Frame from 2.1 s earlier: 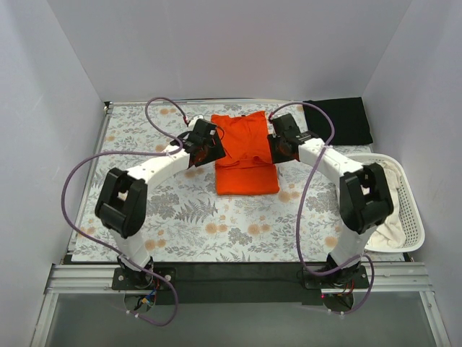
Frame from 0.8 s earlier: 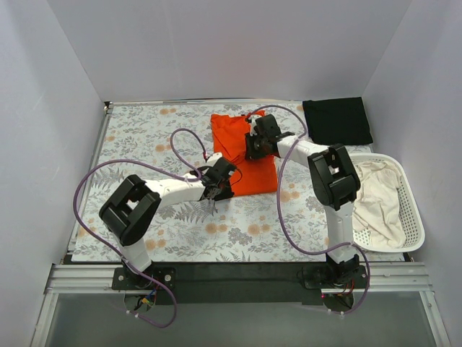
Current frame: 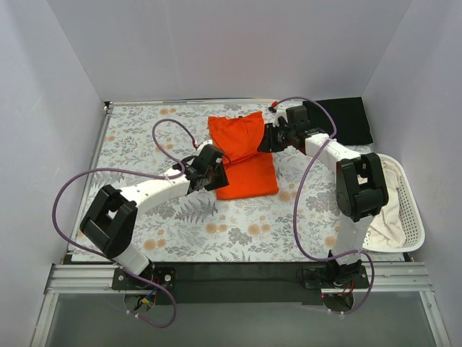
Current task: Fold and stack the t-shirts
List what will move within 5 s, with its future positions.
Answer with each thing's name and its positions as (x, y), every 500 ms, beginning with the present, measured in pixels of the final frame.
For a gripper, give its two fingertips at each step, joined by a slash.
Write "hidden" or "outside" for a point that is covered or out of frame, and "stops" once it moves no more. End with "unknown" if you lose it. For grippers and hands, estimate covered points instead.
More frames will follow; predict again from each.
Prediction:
robot's left gripper: (226, 184)/(229, 180) (227, 169)/(230, 166) (218, 148)/(221, 144) (226, 151)/(227, 147) (218, 152)/(220, 148) (230, 163)/(233, 155) (223, 186)/(225, 182) (225, 186)/(227, 181) (221, 196)/(223, 192) (217, 185)/(222, 175) (226, 188)/(233, 180)
robot's right gripper: (257, 149)/(261, 148) (258, 157)/(262, 156) (258, 153)/(261, 152) (253, 150)/(255, 150) (259, 148)/(261, 149) (259, 161)/(261, 162) (267, 177)/(269, 178) (269, 179)/(270, 180) (273, 193)/(274, 194) (269, 174)/(272, 174) (263, 181)/(268, 181)

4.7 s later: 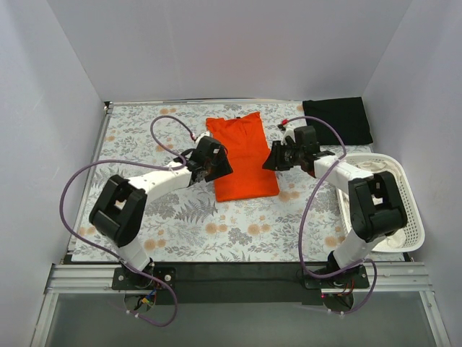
orange t-shirt: (242, 158) (239, 168) (235, 184) (235, 187) (235, 187) (235, 187) (234, 187) (234, 187) (233, 188) (232, 188) (234, 194)
robot's left gripper: (225, 176)/(231, 166) (226, 195)/(233, 188) (204, 229)/(218, 214) (200, 236)/(212, 219) (204, 237)/(214, 222) (206, 236)/(214, 225) (207, 236)/(215, 225) (207, 237)/(215, 227) (208, 237)/(216, 227) (218, 234)/(220, 232) (220, 238)/(220, 238)
robot's right gripper: (264, 166)/(267, 165) (262, 187)/(266, 186) (267, 214)/(273, 211) (273, 209)/(297, 203) (272, 218)/(290, 215) (269, 223)/(282, 221) (268, 226)/(279, 224) (269, 227)/(274, 226) (269, 226)/(269, 226) (269, 226)/(269, 226) (272, 231)/(272, 231)

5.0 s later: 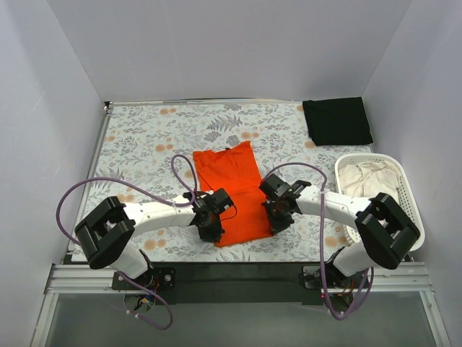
orange t-shirt: (234, 194) (232, 198) (230, 194) (229, 190) (228, 187) (228, 186) (228, 186) (228, 186) (226, 183) stops
robot's left gripper: (220, 240)/(220, 240) (219, 257)/(219, 257) (211, 207)/(211, 207) (203, 184)/(203, 184) (201, 178)/(201, 178) (200, 178)/(201, 178) (195, 178)/(203, 163) (206, 187)/(211, 181) (190, 170)/(192, 163) (202, 154)/(204, 146) (201, 163)/(202, 159)
robot's right gripper: (273, 233)/(273, 233) (279, 242)/(279, 242) (259, 190)/(259, 190) (253, 166)/(253, 166) (251, 163)/(251, 163) (251, 165)/(251, 165) (253, 168)/(258, 166) (244, 172)/(248, 170) (236, 155)/(241, 154) (236, 151)/(241, 150) (239, 154)/(242, 154)

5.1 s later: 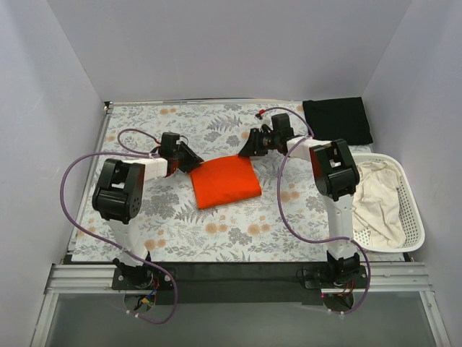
robot's left gripper: (201, 161)/(202, 157) (206, 160)/(209, 147) (209, 193)/(210, 189) (194, 185)/(195, 179) (200, 188)/(206, 175) (230, 208)/(246, 203) (238, 210)/(253, 213) (247, 208)/(257, 211) (248, 207)/(248, 207) (250, 200)/(250, 200) (251, 200)/(251, 200)
robot's right gripper: (239, 153)/(242, 154) (236, 160)/(239, 160) (240, 190)/(242, 190) (237, 188)/(239, 188) (242, 166)/(244, 167) (257, 155)/(263, 156) (280, 175)/(295, 175) (279, 192)/(293, 194) (269, 190)/(282, 195) (252, 180)/(262, 191) (238, 178)/(246, 188)

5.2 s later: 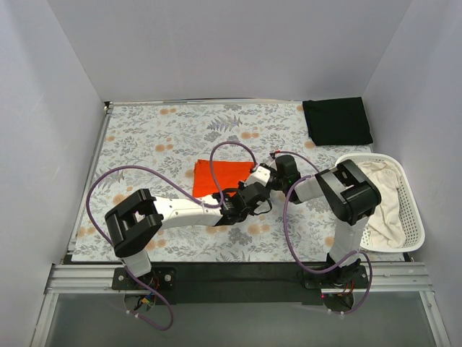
orange t-shirt: (224, 184) (234, 170) (274, 145) (286, 136) (296, 127) (300, 125) (303, 121) (311, 113) (318, 113) (323, 116) (328, 118)
robot's left gripper: (252, 201)/(253, 201) (231, 188)/(250, 180) (178, 169)/(193, 154) (175, 178)/(190, 163) (176, 181)/(191, 167) stops
robot's right gripper: (240, 186)/(243, 189) (250, 169)/(250, 169) (291, 139)/(291, 139) (310, 116)/(311, 116) (315, 111)/(315, 111) (319, 110)/(320, 109) (319, 103)/(320, 103) (325, 100)/(325, 100) (332, 96)/(333, 96) (341, 102)/(341, 102) (346, 113)/(346, 113)

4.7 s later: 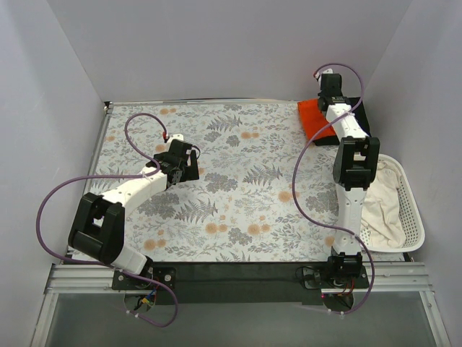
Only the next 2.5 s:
robot's left gripper: (176, 182)/(192, 169) (177, 182)/(192, 169) (177, 182)/(192, 169) (175, 176)/(190, 161) (156, 158)/(167, 138) (131, 178)/(132, 161)
robot's right gripper: (344, 106)/(344, 106) (347, 117)/(347, 117) (354, 121)/(368, 117) (361, 110)/(383, 108) (358, 110)/(390, 119) (334, 164)/(363, 168)

